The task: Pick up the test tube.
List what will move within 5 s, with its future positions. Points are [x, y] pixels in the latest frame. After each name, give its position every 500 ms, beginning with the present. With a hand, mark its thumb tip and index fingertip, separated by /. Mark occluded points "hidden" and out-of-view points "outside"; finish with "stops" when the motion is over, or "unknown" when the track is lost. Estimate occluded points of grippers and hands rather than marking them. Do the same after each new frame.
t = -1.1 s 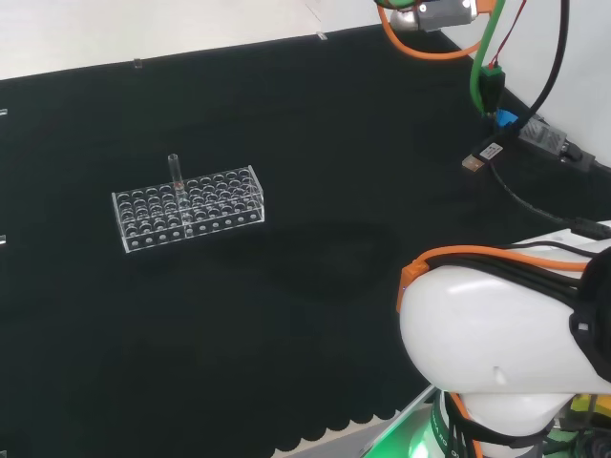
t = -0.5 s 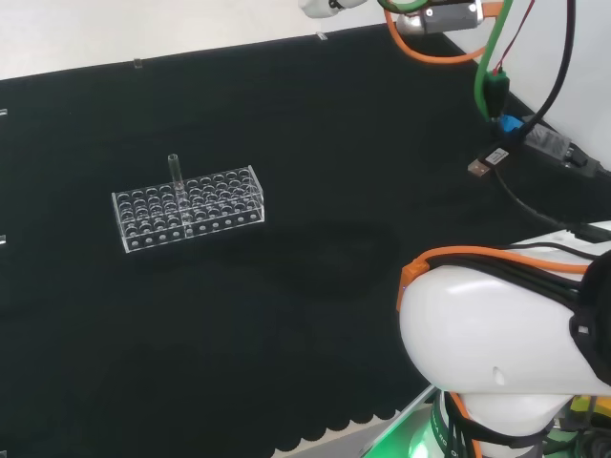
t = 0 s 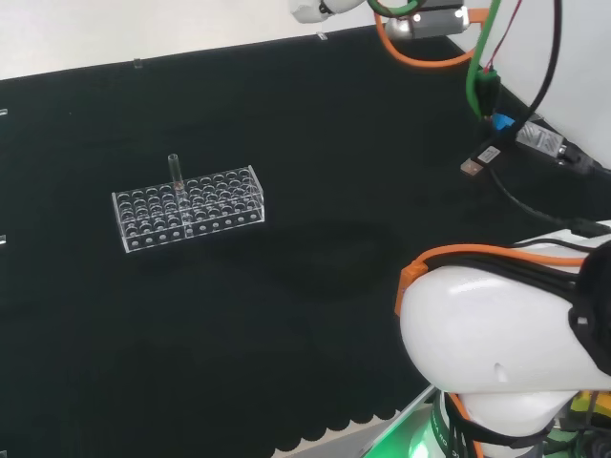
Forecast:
white robot hand: [298, 13]/[322, 0] [270, 29]/[292, 0] [256, 54]/[276, 15] [242, 79]/[259, 29] [218, 100]/[231, 53] [189, 118]/[197, 75] [167, 142]/[173, 102] [160, 169]/[164, 131] [166, 178]/[169, 144] [170, 184]/[173, 154] [168, 185]/[171, 159]

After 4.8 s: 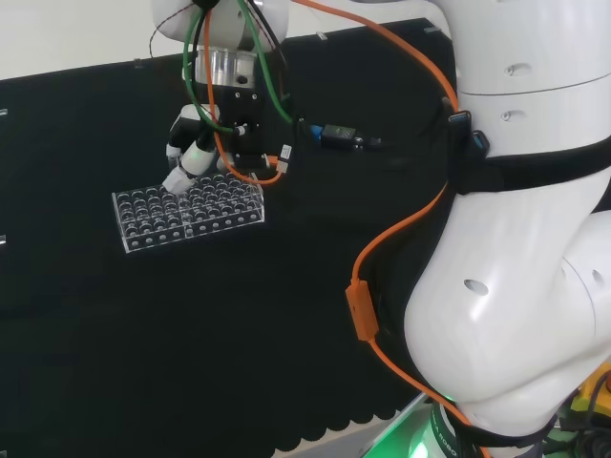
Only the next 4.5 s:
clear test tube: [181, 196] [181, 196] [182, 196] [181, 195] [181, 191] [181, 187] [180, 183] [179, 178] [178, 170] [177, 160]
white robot hand: [170, 187]/[174, 160] [164, 181]/[168, 156] [173, 176]/[172, 160] [172, 172]/[169, 158] [175, 170]/[169, 155] [178, 168]/[169, 151] [176, 165]/[168, 147] [175, 160]/[167, 141] [175, 154]/[166, 135] [174, 144]/[165, 125]

